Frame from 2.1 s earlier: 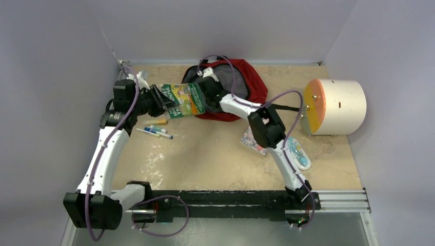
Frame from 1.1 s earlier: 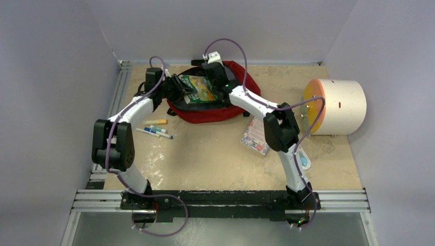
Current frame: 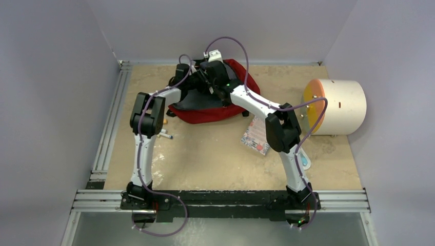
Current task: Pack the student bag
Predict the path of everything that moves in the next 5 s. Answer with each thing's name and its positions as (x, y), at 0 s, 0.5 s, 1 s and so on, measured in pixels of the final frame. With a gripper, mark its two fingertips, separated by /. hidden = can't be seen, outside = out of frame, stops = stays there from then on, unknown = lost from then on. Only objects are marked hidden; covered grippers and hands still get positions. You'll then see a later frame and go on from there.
pink floral book: (261, 133) (261, 133) (261, 133) (261, 133) (261, 133) (261, 133) (260, 136) (260, 137) (260, 137) (253, 137) (236, 136)
robot's left gripper: (219, 86)/(220, 83) (218, 95)/(224, 88) (196, 83)/(206, 75) (189, 101)/(200, 96) (202, 130)/(213, 130) (205, 139)/(216, 139) (205, 141)/(216, 141) (206, 147)/(217, 148) (206, 148)/(217, 149) (208, 148)/(220, 147) (209, 144)/(220, 143)
robot's right gripper: (219, 78)/(219, 78) (220, 78)/(220, 78) (221, 79)/(222, 79) (218, 90)/(229, 87) (256, 98)/(271, 100) (263, 106)/(280, 111) (260, 114)/(276, 119) (259, 120)/(274, 127) (268, 119)/(283, 129) (262, 125)/(275, 132) (238, 134)/(249, 136)

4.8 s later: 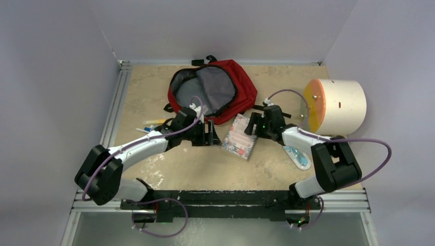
pink floral book: (241, 137) (227, 135) (224, 135) (229, 140) (231, 142) (233, 143) (234, 144) (234, 146) (234, 146) (234, 144) (234, 141)
robot's left gripper: (210, 144)/(221, 143) (204, 139)/(217, 139) (206, 129)/(219, 132) (212, 141)/(224, 145) (211, 145)/(224, 147) (220, 144)/(228, 145) (226, 143)/(227, 143) (221, 145)/(222, 145) (223, 144)/(224, 144) stops
robot's right gripper: (245, 131)/(258, 134) (232, 138)/(244, 139) (232, 136)/(246, 138) (234, 137)/(248, 143) (237, 136)/(251, 143) (238, 136)/(251, 143) (241, 133)/(254, 141) (246, 138)/(258, 148) (242, 144)/(251, 154) (241, 143)/(245, 147) (242, 142)/(244, 143)

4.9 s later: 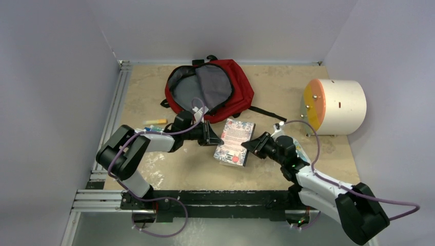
pink floral book: (235, 142) (233, 132) (231, 122) (226, 117) (223, 118) (222, 120) (222, 120) (212, 114) (189, 105) (166, 105) (163, 107)
robot's left gripper: (223, 142)/(224, 142) (212, 116)/(220, 118) (207, 102)/(213, 114) (214, 90)/(216, 105) (218, 103)/(218, 118) (219, 106)/(218, 121) (218, 115)/(218, 121) (215, 115)/(216, 120) (184, 100)/(188, 100) (158, 103)/(162, 101) (155, 105)/(159, 104)
robot's right gripper: (242, 144)/(244, 145) (247, 129)/(249, 129) (240, 118)/(242, 116) (236, 121)/(238, 117) (233, 121)/(234, 116) (233, 124)/(233, 120) (231, 122)/(232, 117) (231, 120)/(236, 105) (233, 97)/(247, 91) (200, 88)/(213, 84) (197, 99)/(209, 93)

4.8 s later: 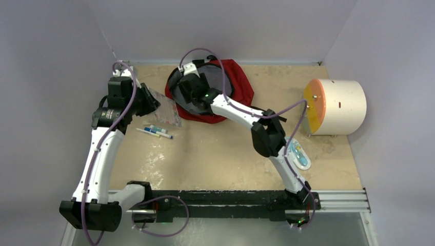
pink floral book: (162, 107) (164, 106) (166, 105) (172, 95) (181, 79) (185, 79) (190, 79) (195, 79) (203, 81) (214, 83) (219, 84)
robot's left gripper: (155, 105)/(159, 103) (155, 105)/(160, 104) (156, 105)/(161, 103) (165, 92)/(169, 90) (171, 76)/(174, 73) (175, 77)/(177, 74) (182, 80)/(184, 77) (188, 76)/(189, 73) (197, 79)/(198, 76) (209, 79)/(210, 76) (215, 77)/(217, 74)
robot's right gripper: (191, 93)/(204, 87) (203, 99)/(211, 94) (208, 95)/(208, 95) (215, 73)/(215, 73) (212, 86)/(212, 86) (211, 77)/(211, 77) stops

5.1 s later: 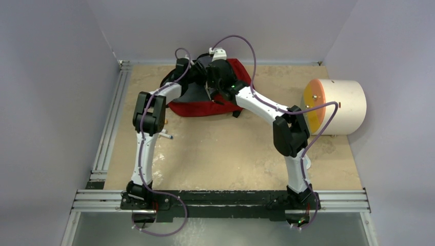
red backpack: (209, 88) (209, 88) (208, 89) (210, 91) (220, 97) (224, 99) stops
pink floral book: (220, 84) (220, 84) (218, 84) (219, 85) (224, 91) (226, 95) hidden hidden hidden hidden hidden
robot's left gripper: (214, 78)/(217, 74) (207, 84)/(215, 76) (185, 82)/(195, 75) (168, 89)/(181, 85) (165, 95)/(179, 93) (177, 114)/(190, 113) stops
robot's right gripper: (210, 77)/(210, 77) (210, 79)/(210, 79) (211, 79)/(211, 79) (229, 83)/(229, 83) (244, 83)/(244, 83) (229, 99)/(235, 96) (241, 88)/(255, 88) (241, 87)/(252, 90) (239, 90)/(248, 93) (235, 94)/(241, 95) (245, 95)/(247, 95)

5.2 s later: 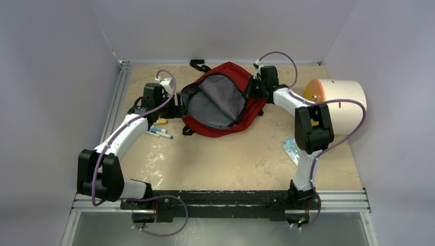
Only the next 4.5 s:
red backpack: (224, 99) (224, 99) (224, 99) (224, 99) (224, 99) (224, 99) (224, 99) (224, 100) (226, 103) (229, 109)
robot's left gripper: (176, 113)/(188, 112) (173, 113)/(186, 112) (172, 112)/(185, 111) (172, 112)/(185, 108) (177, 111)/(186, 108) (181, 111)/(184, 110) (185, 112)/(186, 111) (186, 110)/(187, 110) (188, 112)/(188, 112) (206, 135)/(207, 135)
robot's right gripper: (243, 95)/(243, 95) (228, 96)/(228, 96) (215, 111)/(217, 109) (220, 114)/(222, 113) (220, 114)/(223, 113) (217, 117)/(220, 116) (204, 123)/(206, 122) (200, 119)/(202, 118) (204, 114)/(208, 112) (223, 107)/(234, 106)

